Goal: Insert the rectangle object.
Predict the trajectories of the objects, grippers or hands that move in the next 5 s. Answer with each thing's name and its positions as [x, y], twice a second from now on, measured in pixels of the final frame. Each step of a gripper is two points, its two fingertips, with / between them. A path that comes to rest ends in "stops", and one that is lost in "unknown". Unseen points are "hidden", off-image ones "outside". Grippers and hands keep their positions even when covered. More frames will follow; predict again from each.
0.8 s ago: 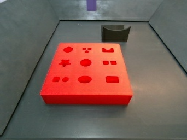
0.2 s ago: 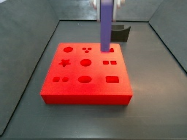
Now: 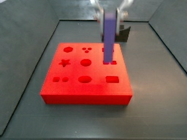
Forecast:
purple rectangular block: [109, 37] [117, 57] [115, 61] [114, 61] [113, 62] [115, 61] [119, 62] [116, 64] [114, 66] [114, 71] [116, 77]
gripper: [118, 30]/[99, 31] [125, 52]/[107, 52] [124, 58]/[108, 54] [119, 61]/[107, 54] [116, 63]/[107, 54] [115, 62]/[111, 52] [120, 65]/[118, 55] [118, 66]/[116, 55] [114, 67]/[114, 57] [116, 72]/[115, 62] [114, 81]/[114, 71]

